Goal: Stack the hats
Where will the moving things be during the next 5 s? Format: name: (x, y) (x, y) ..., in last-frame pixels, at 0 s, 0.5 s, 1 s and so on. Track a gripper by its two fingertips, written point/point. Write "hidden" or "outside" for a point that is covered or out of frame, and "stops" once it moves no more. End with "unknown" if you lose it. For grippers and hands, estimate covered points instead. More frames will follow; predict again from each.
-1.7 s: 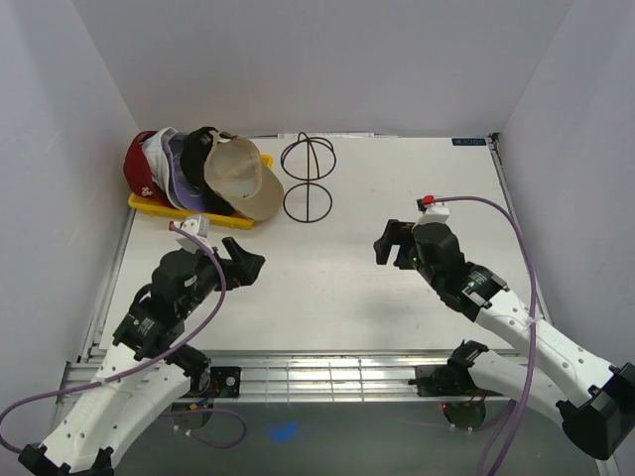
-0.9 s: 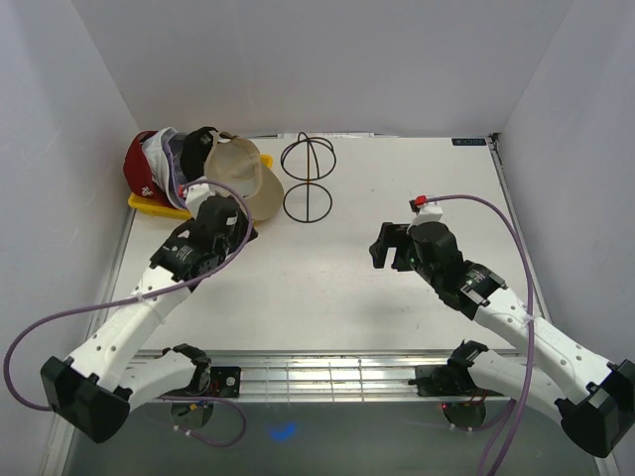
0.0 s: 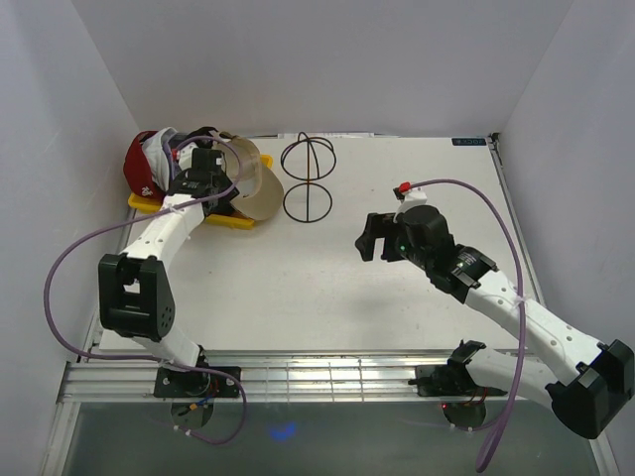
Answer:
tan baseball cap: (242, 178) (242, 174) (241, 169) (242, 174) (245, 172) (234, 173) (222, 177) (228, 172) (263, 146) (298, 133) (313, 146)
robot's left gripper: (215, 205)/(229, 194) (225, 193)/(226, 193) (219, 170)/(219, 170) (218, 176)/(218, 176) (222, 177)/(222, 177) (220, 181)/(220, 181) (219, 183)/(222, 181) (197, 114)/(220, 98) (172, 122)/(195, 104) (182, 146)/(205, 130) (188, 159)/(211, 144)
robot's right gripper: (357, 242)/(387, 238) (352, 237)/(383, 231) (333, 227)/(360, 218) (276, 219)/(301, 206) (225, 227)/(249, 212) (225, 214)/(240, 205) (234, 211)/(234, 210) (239, 201)/(239, 201) (290, 155)/(290, 155) (318, 157)/(318, 157) (331, 169)/(331, 169)

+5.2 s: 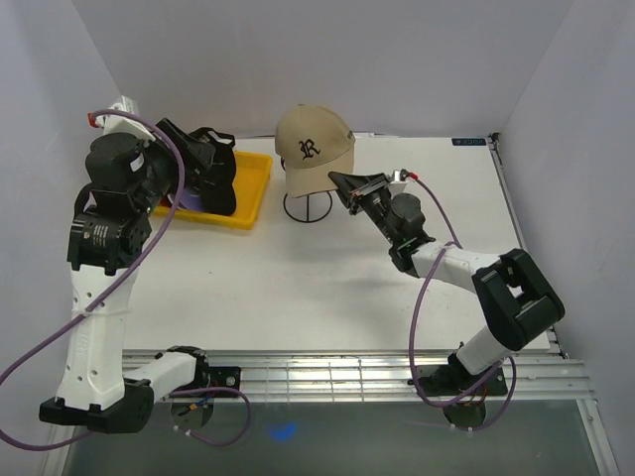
tan baseball cap: (315, 149) (314, 159) (313, 170) stops
robot's left gripper: (189, 161)/(211, 146) (187, 163)/(210, 149) (188, 168)/(211, 155) (190, 172)/(213, 159) (190, 174)/(213, 160) (189, 182)/(211, 169) (193, 175)/(210, 166) (186, 183)/(207, 174) (193, 182)/(203, 179) (195, 175)/(195, 175) (192, 163)/(192, 163)
robot's right gripper: (330, 173)/(330, 173) (324, 196)/(324, 196) (321, 201)/(318, 208) (321, 207)/(316, 222) (322, 226)/(320, 244) (325, 213)/(331, 228) (335, 206)/(351, 212) (341, 212)/(359, 214) (344, 216)/(361, 216) (338, 210)/(355, 209) (284, 204)/(302, 197)

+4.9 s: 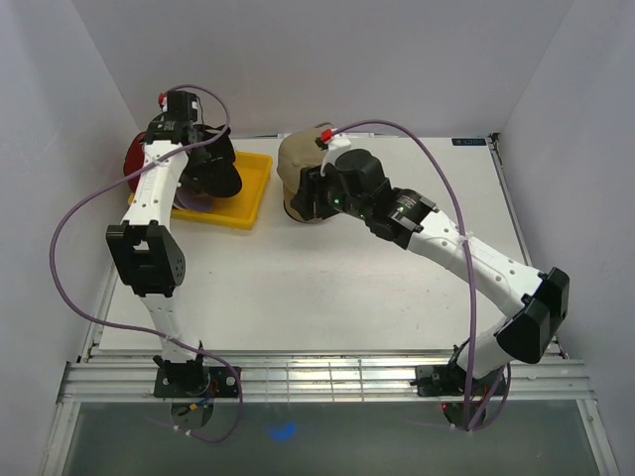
black NY baseball cap: (209, 161) (208, 146) (217, 161) (224, 170) (230, 181) (250, 165) (274, 141) (281, 124) (274, 116) (264, 114) (259, 115)
robot's left gripper: (193, 165)/(193, 165) (187, 157)/(187, 157) (190, 174)/(190, 174) (196, 188)/(196, 188) (192, 189)/(210, 178) (178, 125)/(200, 109) (183, 153)/(203, 138) (212, 174)/(230, 158) (238, 178)/(249, 167) (247, 172)/(253, 164) (270, 161)/(271, 159)
robot's right gripper: (292, 203)/(310, 197) (226, 222)/(243, 208) (192, 232)/(211, 212) (205, 212)/(212, 205) (219, 211)/(219, 210) (239, 196)/(239, 196) (309, 147)/(309, 147) (309, 145)/(309, 145) (317, 138)/(317, 139) (311, 139)/(311, 139) (306, 148)/(306, 148)

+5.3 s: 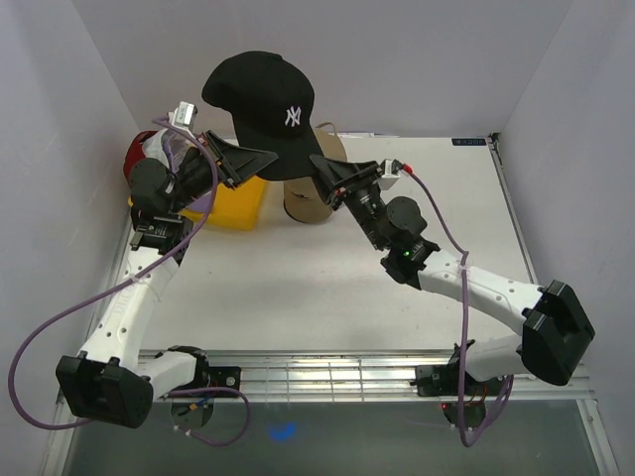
black NY baseball cap: (264, 111) (275, 118) (292, 120) (297, 127) (299, 132) (300, 133) (299, 135) (297, 139) (293, 143) (287, 146) (282, 146)
robot's left gripper: (275, 154)/(275, 154) (274, 157)/(274, 157) (281, 155)/(281, 155) (284, 159)/(284, 159) (282, 158)/(282, 158) (282, 159)/(282, 159) (281, 161)/(281, 161) (281, 167)/(281, 167) (281, 171)/(281, 171) (278, 173)/(278, 173) (275, 175)/(275, 175)
robot's right gripper: (311, 156)/(308, 162) (350, 174)/(366, 189) (352, 149)/(368, 162) (344, 168)/(357, 182) (347, 178)/(357, 189) (341, 163)/(350, 172) (343, 158)/(349, 163) (339, 147)/(345, 153) (336, 147)/(341, 152) (333, 140)/(340, 147) (342, 141)/(351, 153)

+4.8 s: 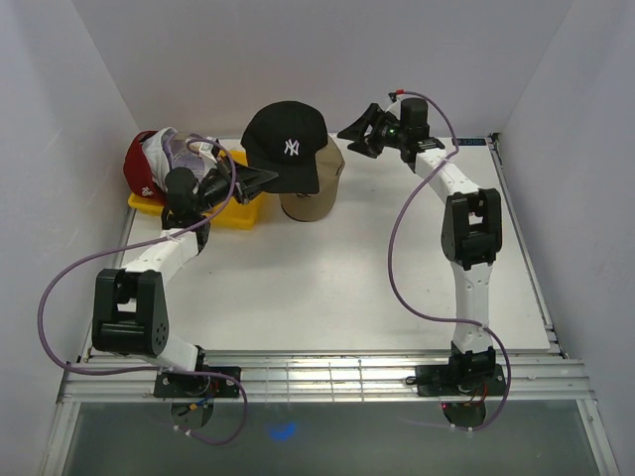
black NY baseball cap: (284, 147) (280, 145) (276, 134) (277, 124) (283, 118) (288, 124) (291, 125) (292, 126) (293, 136) (294, 149) (294, 160)
robot's left gripper: (276, 175)/(276, 175) (274, 176)/(274, 176) (274, 157)/(274, 157) (280, 149)/(280, 149) (282, 145)/(282, 145) (285, 152)/(285, 152) (285, 154)/(285, 154) (283, 158)/(283, 158) (282, 165)/(282, 165) (280, 180)/(280, 180) (281, 192)/(281, 192)
robot's right gripper: (338, 136)/(347, 146) (343, 154)/(353, 167) (345, 143)/(355, 155) (346, 135)/(354, 149) (329, 149)/(334, 167) (313, 148)/(315, 166) (316, 155)/(316, 161) (314, 161)/(315, 165) (314, 175)/(315, 178) (313, 189)/(314, 191) (314, 201)/(314, 203)

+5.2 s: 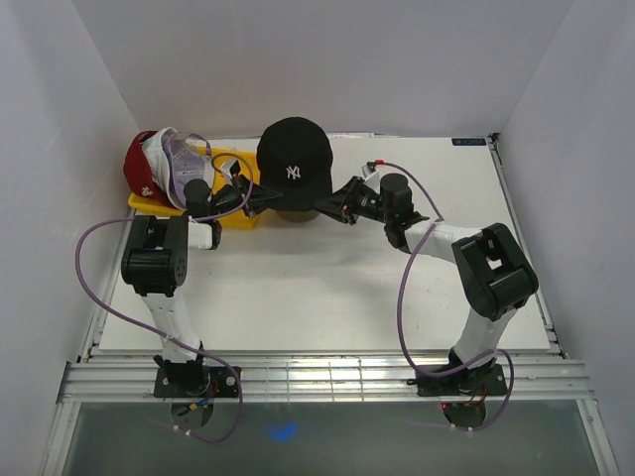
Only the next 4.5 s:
black NY baseball cap: (295, 164) (296, 171) (297, 176) stops
robot's left gripper: (281, 195)/(281, 195) (282, 204)/(282, 204) (283, 212)/(283, 212) (282, 221)/(283, 213) (277, 225)/(280, 215) (264, 227)/(271, 217) (261, 205)/(268, 194) (253, 180)/(261, 170) (218, 167)/(227, 158) (181, 171)/(191, 164)
robot's right gripper: (314, 205)/(315, 207) (314, 214)/(315, 216) (315, 221)/(316, 223) (315, 225)/(316, 226) (314, 227)/(314, 228) (313, 226)/(314, 227) (310, 223)/(311, 224) (316, 227)/(322, 238) (327, 217)/(336, 224) (317, 217)/(328, 220)

